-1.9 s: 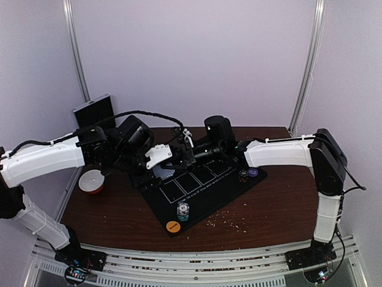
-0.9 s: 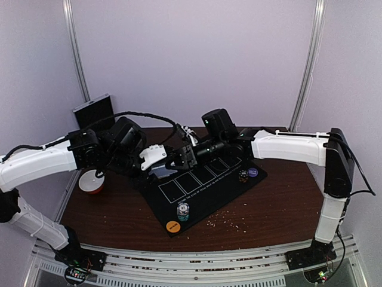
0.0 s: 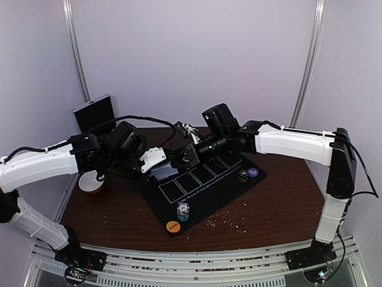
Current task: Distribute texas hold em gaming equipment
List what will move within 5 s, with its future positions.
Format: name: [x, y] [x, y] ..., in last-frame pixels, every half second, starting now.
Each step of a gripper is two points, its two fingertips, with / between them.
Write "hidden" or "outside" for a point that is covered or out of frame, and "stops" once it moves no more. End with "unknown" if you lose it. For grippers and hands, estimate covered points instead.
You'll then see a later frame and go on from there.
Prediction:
deck of blue-backed cards: [158, 171] [155, 171] [152, 169] [151, 169] [151, 169] [153, 167] [155, 165] [156, 163] [156, 163] [158, 163] [161, 164]
blue-backed playing card: [164, 171] [172, 153] [200, 157] [216, 225] [216, 232] [223, 207] [220, 199] [206, 204] [200, 207] [199, 211] [199, 211]
left gripper: [165, 163]/[156, 179] [162, 162]/[154, 179] [158, 160]/[150, 177] [156, 159]/[150, 176] [156, 159]/[150, 176] [158, 158]/[151, 175] [161, 156]/[154, 173] [161, 155]/[154, 172] [161, 154]/[154, 172] [163, 154]/[156, 172] [167, 155]/[158, 172]
right gripper: [171, 164]/[171, 166] [179, 149]/[180, 151] [209, 152]/[210, 154] [223, 217]/[225, 219] [223, 226]/[224, 228] [230, 206]/[231, 208] [226, 202]/[227, 204] [211, 208]/[211, 209] [204, 210]/[205, 213] [197, 201]/[199, 206] [189, 180]/[189, 186]

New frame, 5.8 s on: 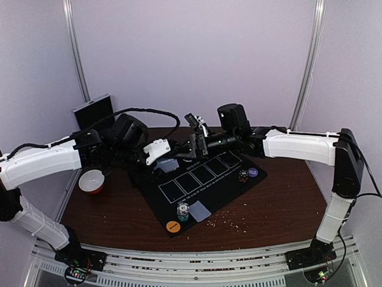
blue-backed playing card: [167, 164] [168, 163] [169, 163] [172, 163] [176, 160] [190, 160] [224, 163] [240, 174] [238, 181] [236, 185] [236, 186]
right gripper: [175, 148]/[174, 155] [171, 152]/[169, 160] [170, 155]/[169, 162] [173, 157]/[173, 160] [178, 156]/[178, 158] [193, 157]/[193, 159] [228, 162]/[228, 164] [244, 174]/[244, 176] [242, 179]/[245, 185] [239, 178]/[246, 190] [222, 149]/[225, 157]

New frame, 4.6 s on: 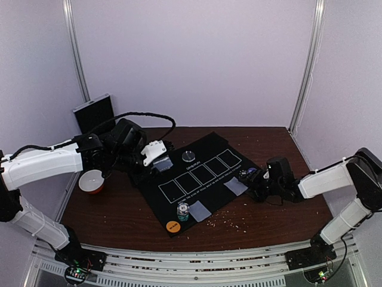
deck of blue-backed cards: [161, 162] [161, 160] [160, 159] [159, 159] [158, 160] [158, 160] [156, 158] [154, 157] [147, 159] stops
blue-backed playing card: hidden hidden [161, 158] [161, 158] [161, 158] [167, 156] [189, 145] [221, 181] [210, 203] [204, 207] [202, 209]
left gripper: [167, 153]/[159, 170] [166, 151]/[158, 169] [164, 150]/[157, 168] [163, 149]/[157, 167] [162, 150]/[156, 168] [162, 151]/[156, 168] [161, 149]/[153, 167] [158, 148]/[151, 165] [152, 150]/[146, 168] [148, 150]/[143, 167] [148, 150]/[143, 167]
right gripper: [239, 178]/[246, 191] [217, 140]/[219, 146] [171, 150]/[170, 157] [158, 152]/[157, 160] [162, 153]/[161, 158] [170, 152]/[170, 154] [192, 142]/[192, 144] [225, 180]/[226, 182] [214, 204]/[215, 206] [208, 207]/[209, 210] [205, 208]/[207, 211]

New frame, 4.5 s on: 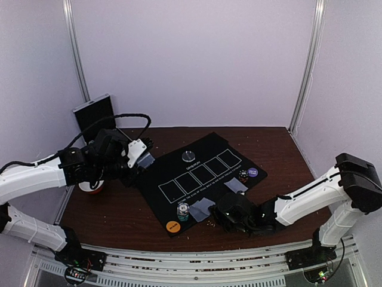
deck of blue-backed cards: [144, 159] [144, 159] [144, 159] [144, 159] [144, 159] [144, 158] [144, 158] [144, 159] [147, 164] [149, 166] [151, 167]
blue-backed playing card: [204, 207] [202, 209] [200, 211] [201, 213] stops
left gripper: [148, 150]/[143, 167] [148, 150]/[143, 167] [148, 150]/[143, 167] [148, 150]/[143, 167] [148, 150]/[142, 167] [147, 149]/[142, 167] [147, 149]/[142, 167] [148, 150]/[143, 168] [151, 154]/[145, 172] [154, 156]/[148, 174] [155, 156]/[148, 175]
right gripper: [208, 207]/[209, 210] [205, 208]/[207, 210] [206, 207]/[210, 217] [204, 207]/[212, 221] [200, 206]/[211, 223] [197, 204]/[209, 222] [198, 203]/[208, 221] [200, 192]/[209, 211] [183, 151]/[187, 160] [165, 150]/[164, 155] [155, 158]/[154, 164]

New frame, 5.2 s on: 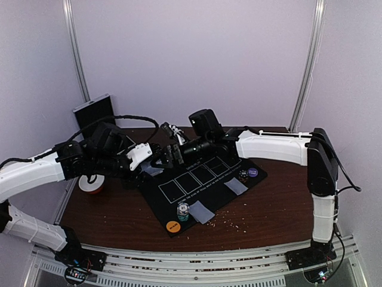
blue-backed playing card: [153, 167] [155, 166] [159, 163] [181, 143] [233, 172] [235, 176] [234, 182] [235, 185] [237, 187] stops
right gripper: [153, 159]/[152, 166] [157, 161]/[157, 163] [163, 160]/[163, 161] [186, 141]/[187, 143] [235, 172]/[236, 174] [238, 177]/[239, 178] [238, 182]/[238, 183] [238, 184]/[239, 186] [238, 184]/[246, 192] [237, 177]/[250, 191] [225, 126]/[227, 130]

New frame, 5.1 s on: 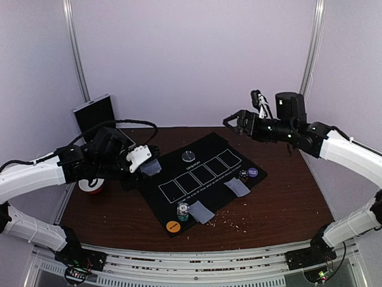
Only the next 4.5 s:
deck of blue-backed cards: [149, 167] [149, 162] [149, 163] [149, 164] [149, 165] [150, 167] [143, 161] [130, 152] [127, 151] [127, 151]
blue-backed playing card: [150, 167] [150, 162] [151, 162] [152, 163] [155, 163] [163, 161] [173, 154] hidden hidden [173, 194]
left gripper: [154, 157]/[147, 175] [154, 153]/[146, 171] [153, 153]/[147, 171] [153, 154]/[147, 172] [154, 155]/[147, 173] [155, 157]/[147, 175] [148, 152]/[140, 169] [134, 144]/[128, 160] [131, 143]/[126, 159] [131, 143]/[125, 159]
right gripper: [223, 121]/[224, 124] [170, 143]/[169, 149] [157, 153]/[155, 158] [155, 158]/[154, 162] [158, 159]/[158, 162] [167, 158]/[167, 161] [177, 160]/[178, 162] [177, 179]/[179, 181] [176, 191]/[178, 192] [177, 195]/[179, 196]

